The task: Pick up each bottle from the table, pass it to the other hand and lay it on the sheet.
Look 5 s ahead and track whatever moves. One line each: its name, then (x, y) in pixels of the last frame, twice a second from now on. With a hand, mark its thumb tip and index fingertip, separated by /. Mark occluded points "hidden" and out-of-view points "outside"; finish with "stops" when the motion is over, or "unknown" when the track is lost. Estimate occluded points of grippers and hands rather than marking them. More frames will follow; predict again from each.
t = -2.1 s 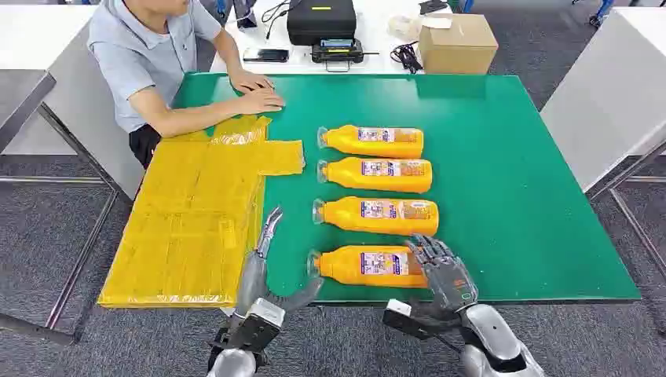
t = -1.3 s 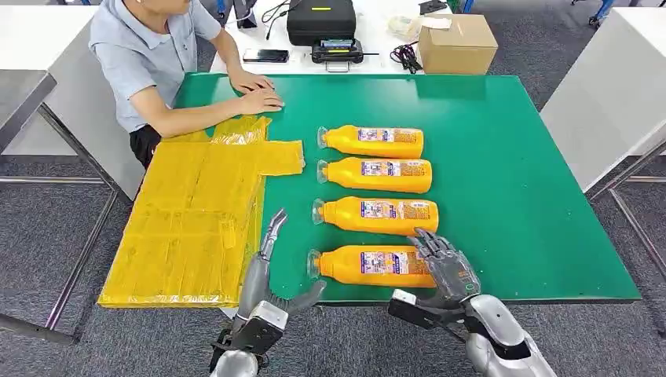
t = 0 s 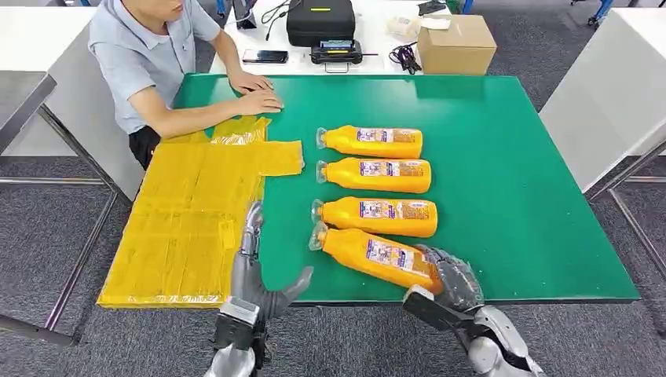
orange juice bottle: (379, 258) (374, 253) (366, 247) (346, 242) (306, 233) (292, 230) (301, 235) (309, 241) (317, 246) stops
left robot hand: (310, 268)/(260, 203) (296, 272)/(275, 228) (291, 275)/(285, 239) (295, 272)/(285, 238) (291, 253)/(280, 223) (281, 253)/(277, 221) (290, 258)/(282, 210) (298, 262)/(288, 199) (307, 267)/(293, 188) (318, 274)/(298, 192) (338, 283)/(306, 197)
right robot hand: (408, 293)/(415, 246) (404, 294)/(413, 245) (393, 291)/(403, 239) (373, 286)/(385, 233) (339, 277)/(347, 222) (322, 277)/(333, 224) (320, 279)/(335, 227) (319, 282)/(337, 231) (317, 284)/(339, 234) (322, 288)/(336, 234) (317, 292)/(341, 244)

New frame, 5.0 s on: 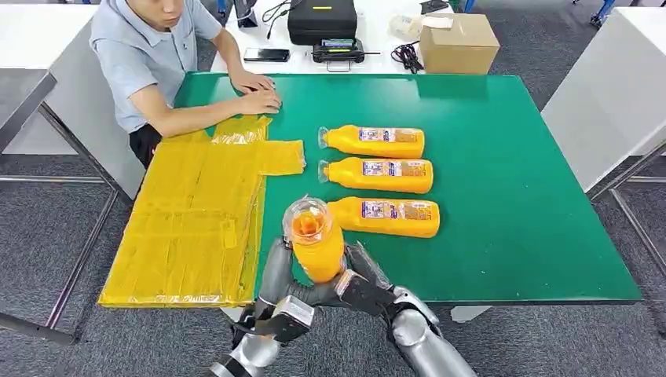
orange juice bottle: (316, 246) (308, 249) (307, 251) (306, 253) (282, 247) (257, 241) (233, 234) (226, 228) (220, 222) (233, 230) (247, 238)
left robot hand: (338, 283)/(306, 197) (339, 279)/(315, 204) (338, 280)/(314, 213) (337, 281)/(312, 223) (305, 273)/(291, 219) (273, 264)/(271, 215) (241, 255)/(250, 211) (243, 245)/(248, 205) (245, 234)/(246, 198) (259, 251)/(266, 206) (273, 268)/(286, 213)
right robot hand: (317, 292)/(341, 244) (319, 297)/(334, 242) (319, 297)/(331, 238) (318, 298)/(328, 234) (327, 298)/(338, 233) (336, 297)/(347, 232) (344, 297)/(357, 230) (344, 296)/(356, 229) (343, 295)/(356, 228) (351, 289)/(363, 225) (359, 283)/(370, 222)
human hand (second person): outside outside outside outside outside outside (635, 170)/(611, 182) (621, 190)/(597, 202) (607, 209)/(583, 222) outside outside

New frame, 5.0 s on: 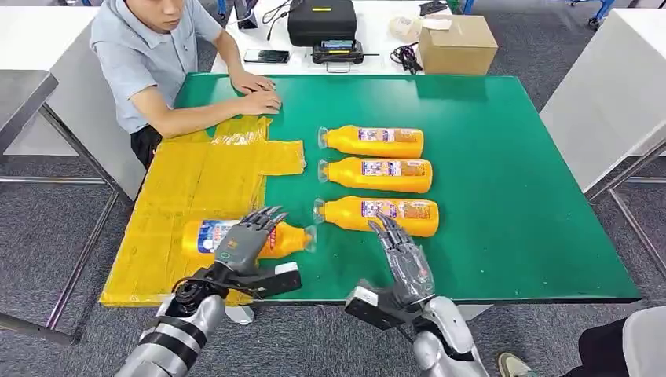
orange juice bottle: (247, 238) (248, 237) (248, 237) (248, 237) (245, 220) (240, 177) (234, 133) (232, 116) stops
orange juice bottle: (378, 216) (378, 216) (389, 224) (401, 232) (408, 236) (408, 236) (409, 236) (411, 233) (414, 228) (392, 235) (374, 235)
left robot hand: (273, 268)/(286, 213) (302, 271)/(313, 212) (315, 278)/(315, 213) (328, 284)/(316, 214) (336, 290)/(318, 216) (337, 294)/(319, 219) (338, 297)/(320, 222) (342, 301)/(326, 225) (350, 305)/(336, 229) (336, 291)/(309, 213) (327, 279)/(294, 205)
right robot hand: (359, 283)/(370, 222) (379, 261)/(383, 204) (383, 260)/(392, 205) (388, 259)/(401, 206) (394, 258)/(410, 207) (404, 258)/(419, 207) (414, 258)/(428, 208) (423, 258)/(437, 213) (432, 257)/(445, 220) (414, 272)/(423, 228) (399, 277)/(405, 227)
human hand (seated person) on the left: (268, 92)/(281, 102) (270, 89)/(283, 97) (302, 137)/(309, 148) (334, 185)/(336, 199) (342, 194)/(342, 208) (313, 144)/(318, 156) (284, 95)/(294, 104) (273, 76)/(285, 84) stops

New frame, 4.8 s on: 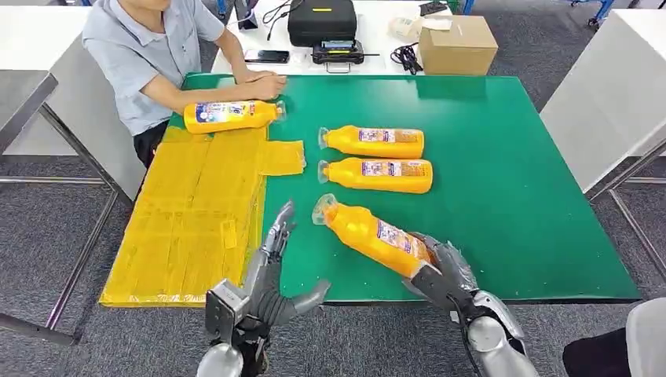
orange juice bottle: (379, 240) (366, 227) (340, 216) (313, 217) (305, 221) (304, 224) (310, 227) (301, 222) (278, 217) (260, 218) (248, 222)
left robot hand: (328, 282)/(293, 203) (325, 275)/(296, 207) (321, 260)/(295, 204) (321, 248)/(295, 203) (319, 245)/(295, 193) (316, 245)/(296, 188) (326, 249)/(300, 194) (318, 248)/(297, 191) (296, 244)/(291, 192) (280, 242)/(284, 196) (270, 243)/(275, 199)
right robot hand: (404, 281)/(410, 232) (391, 270)/(398, 220) (364, 262)/(370, 209) (340, 264)/(343, 209) (327, 268)/(332, 212) (321, 271)/(329, 215) (322, 275)/(335, 220) (327, 276)/(348, 222) (336, 273)/(351, 213) (342, 271)/(348, 206) (341, 273)/(348, 209)
human hand (second person): outside outside outside outside outside outside outside outside outside (656, 205)/(639, 215) (642, 207)/(620, 220)

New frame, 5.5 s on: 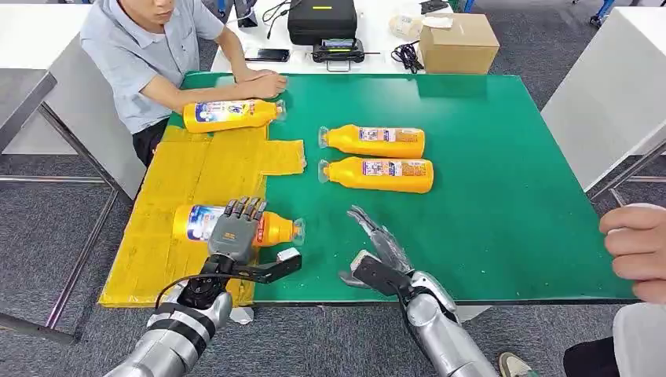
orange juice bottle: (236, 226) (238, 222) (238, 220) (238, 220) (238, 220) (238, 220) (232, 214) (223, 153) stops
orange juice bottle: (378, 174) (378, 174) (379, 174) (381, 176) (394, 215) (395, 231) (404, 231) (407, 232) (407, 231) (416, 225) (395, 220)
left robot hand: (260, 245)/(265, 202) (263, 248)/(269, 205) (274, 252)/(274, 204) (296, 257)/(284, 200) (310, 260)/(287, 196) (314, 262)/(289, 197) (323, 272)/(301, 205) (330, 278)/(311, 209) (333, 279)/(315, 211) (336, 280)/(316, 211) (323, 265)/(286, 200)
right robot hand: (340, 275)/(348, 211) (343, 272)/(353, 210) (352, 269)/(366, 206) (370, 264)/(390, 198) (385, 259)/(405, 196) (394, 259)/(412, 207) (408, 260)/(425, 210) (413, 258)/(427, 203) (413, 255)/(423, 204) (414, 248)/(428, 209) (402, 254)/(412, 212)
human hand (seated person) on the left: (273, 75)/(285, 83) (273, 75)/(285, 83) (287, 94)/(298, 104) (322, 143)/(329, 155) (345, 201)/(351, 216) (346, 212)/(352, 228) (269, 211)/(261, 229) (243, 147)/(235, 159) (238, 31)/(242, 44) (274, 74)/(286, 82) (271, 75)/(283, 82)
human hand (seated person) on the right: (251, 83)/(266, 78) (251, 83)/(266, 78) (252, 85)/(269, 80) (255, 89)/(275, 86) (256, 91)/(278, 89) (256, 91)/(278, 89) (256, 91)/(278, 89) (256, 91)/(278, 89) (256, 91)/(278, 89) (253, 83)/(268, 77) (250, 85)/(266, 79)

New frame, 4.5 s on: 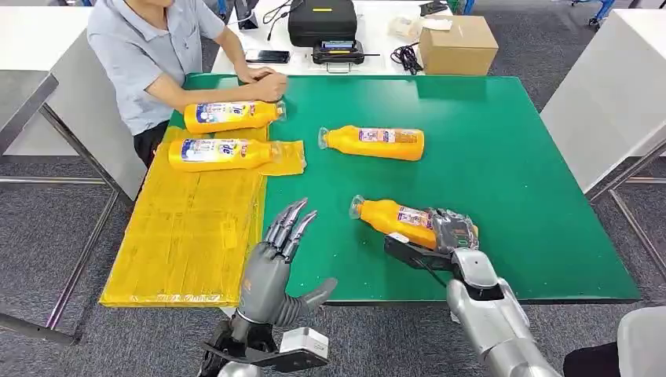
orange juice bottle: (416, 225) (395, 220) (359, 208) (324, 214) (309, 221) (299, 227) (300, 223) (291, 223) (252, 217) (219, 220) (230, 230)
left robot hand: (336, 280)/(316, 211) (323, 265)/(286, 200) (318, 257)/(280, 206) (336, 260)/(305, 209) (332, 249)/(298, 200) (329, 242)/(295, 194) (330, 242)/(297, 198) (319, 235)/(281, 195) (263, 244)/(268, 192) (237, 242)/(239, 196) (246, 250)/(250, 207)
right robot hand: (414, 248)/(428, 209) (402, 254)/(412, 212) (369, 248)/(378, 201) (338, 252)/(343, 203) (325, 264)/(326, 210) (317, 272)/(314, 216) (313, 278)/(315, 205) (315, 278)/(322, 210) (317, 276)/(323, 207) stops
human hand (second person): outside outside outside outside outside outside outside outside (659, 190)/(646, 201) (633, 194)/(608, 208) (619, 197)/(594, 212)

